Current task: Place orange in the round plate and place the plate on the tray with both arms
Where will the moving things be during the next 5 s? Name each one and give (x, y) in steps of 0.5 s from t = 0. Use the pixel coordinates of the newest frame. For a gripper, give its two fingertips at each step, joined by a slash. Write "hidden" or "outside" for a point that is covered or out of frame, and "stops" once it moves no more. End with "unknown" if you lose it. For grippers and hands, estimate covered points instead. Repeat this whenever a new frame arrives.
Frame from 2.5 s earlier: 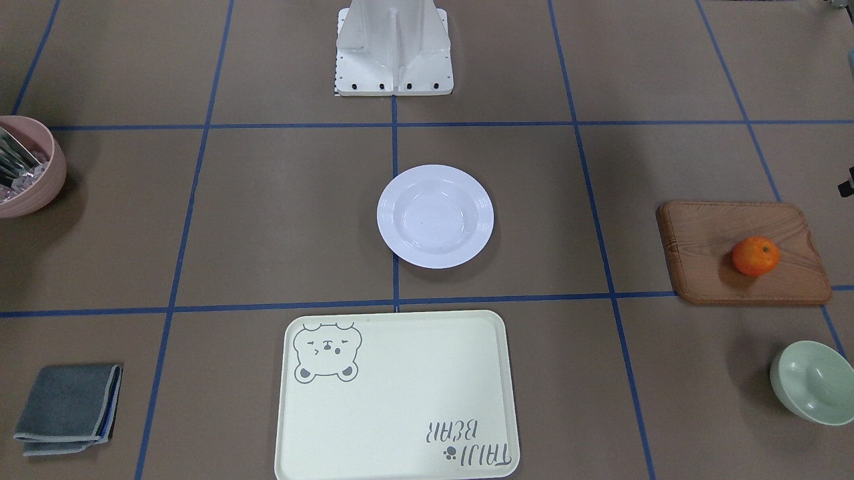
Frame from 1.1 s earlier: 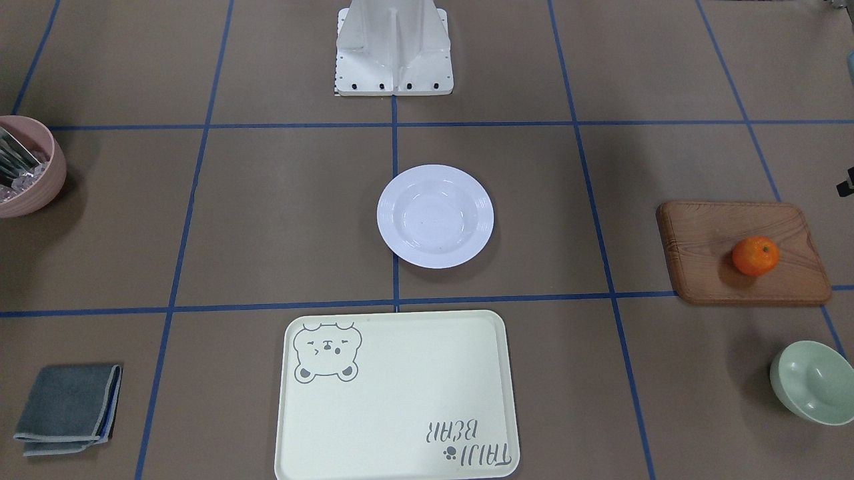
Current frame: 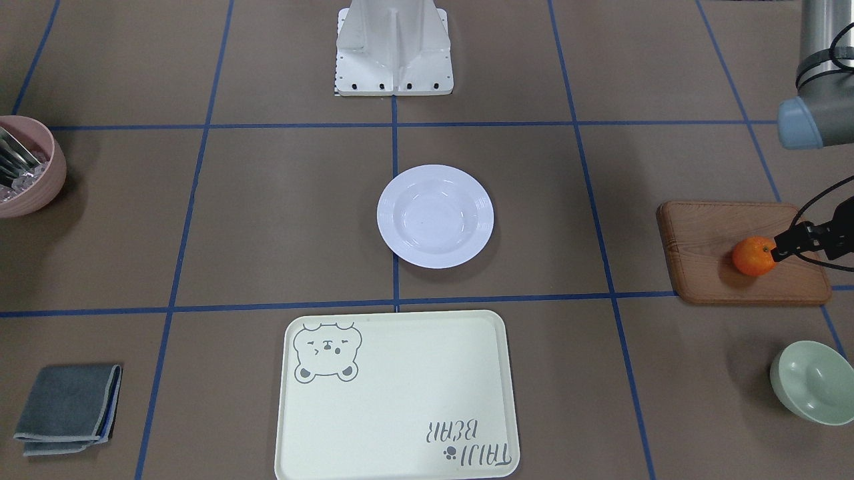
orange: (755, 256) (755, 256) (755, 256) (755, 256) (755, 256) (755, 256) (755, 256) (755, 255) (752, 253) (723, 246) (577, 225)
robot's left gripper: (830, 254)/(778, 255) (824, 262)/(774, 263) (808, 262)/(759, 262) (791, 260)/(743, 259) (789, 259)/(742, 259) (787, 259)/(741, 259) (786, 259)/(740, 258) (783, 256)/(739, 255) (764, 244)/(730, 242) (722, 267)/(684, 269) (553, 241)/(518, 249)

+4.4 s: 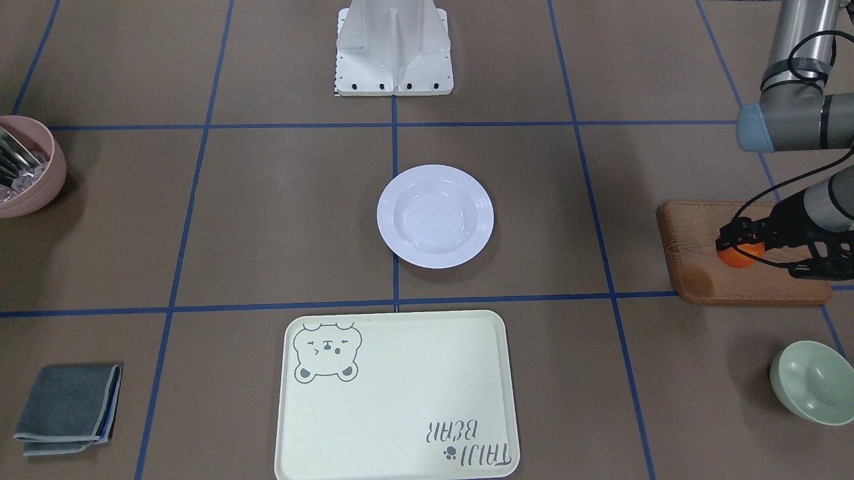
orange: (741, 248) (595, 227) (457, 208) (438, 212) (430, 214) stops
robot's left gripper: (734, 264)/(697, 265) (575, 249)/(539, 257) (476, 201)/(443, 208) (457, 202)/(424, 208) (486, 202)/(442, 208) (560, 216)/(512, 219) (638, 247)/(588, 252) (685, 270)/(631, 270) (708, 281)/(652, 282) (724, 287)/(668, 290) (727, 292)/(672, 296)
robot's right gripper: outside outside outside outside outside (4, 180)/outside (154, 196)/(111, 201) (259, 210)/(223, 219) (337, 199)/(304, 211) (366, 198)/(338, 212) (383, 206)/(356, 218)

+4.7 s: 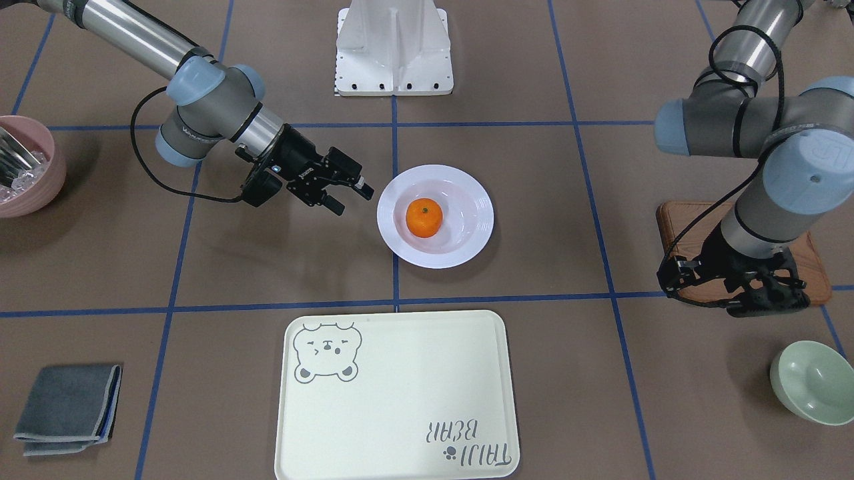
orange: (424, 217) (424, 217) (424, 217) (424, 217) (425, 217) (425, 217) (428, 218) (432, 218) (436, 219) (446, 220) (458, 221)
white round plate: (435, 216) (435, 216) (435, 216) (435, 216) (436, 216) (437, 216) (439, 216) (443, 217) (447, 218) (456, 220) (468, 221)
robot's left gripper: (726, 288)/(670, 292) (727, 297)/(672, 300) (740, 300)/(684, 305) (752, 302)/(696, 307) (757, 302)/(701, 308) stops
robot's right gripper: (373, 199)/(346, 213) (388, 208)/(361, 220) (397, 212)/(368, 222) (400, 212)/(371, 221) (409, 207)/(380, 216) (419, 208)/(390, 217) (421, 210)/(392, 218) (422, 210)/(394, 218) (430, 209)/(404, 217) (431, 209)/(408, 216) (436, 210)/(424, 214)

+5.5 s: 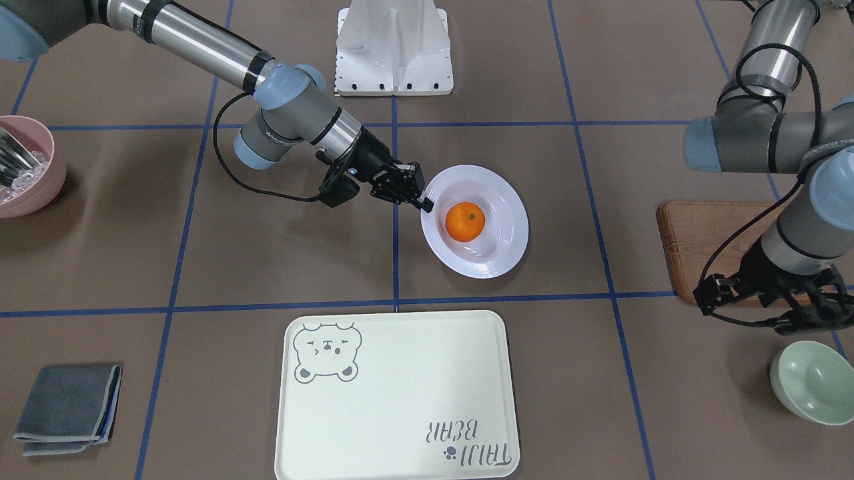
orange: (464, 221) (493, 226) (487, 267) (458, 330) (437, 378) (420, 417) (420, 408) (419, 399) stops
white round plate: (475, 221) (485, 217) (471, 252) (443, 312) (423, 358) (408, 397) (407, 391) (406, 386) stops
robot's left gripper: (763, 302)/(706, 308) (765, 301)/(708, 308) (765, 302)/(709, 308) (767, 302)/(711, 310) (771, 304)/(714, 311) (779, 307)/(721, 313) (787, 308)/(728, 315) (788, 308)/(729, 315) (792, 309)/(732, 315) (801, 301)/(741, 307) (836, 280)/(776, 282)
robot's right gripper: (434, 210)/(433, 211) (445, 203)/(444, 204) (450, 206)/(449, 206) (409, 262)/(409, 263) (359, 345)/(359, 345) (374, 354)/(374, 353) (376, 341)/(375, 340) (341, 342)/(325, 334) (292, 321)/(253, 309) (138, 306)/(87, 297) outside

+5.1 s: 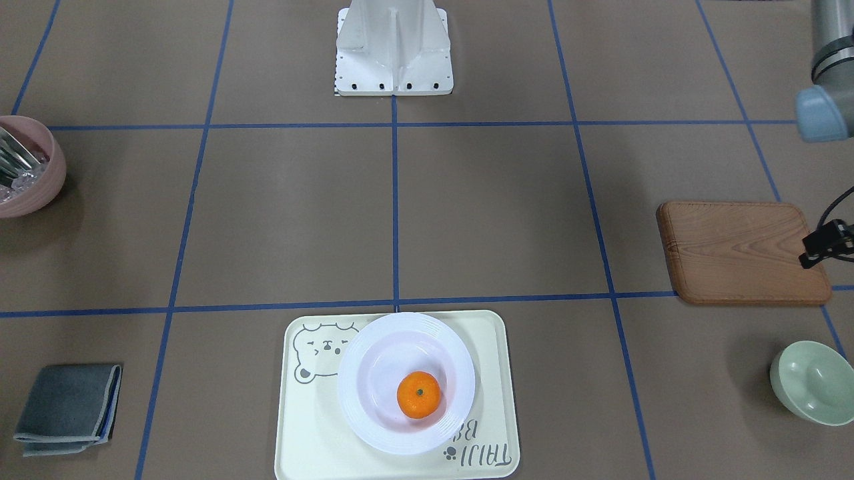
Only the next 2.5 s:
robot's left gripper: outside/(801, 267) outside outside outside outside outside

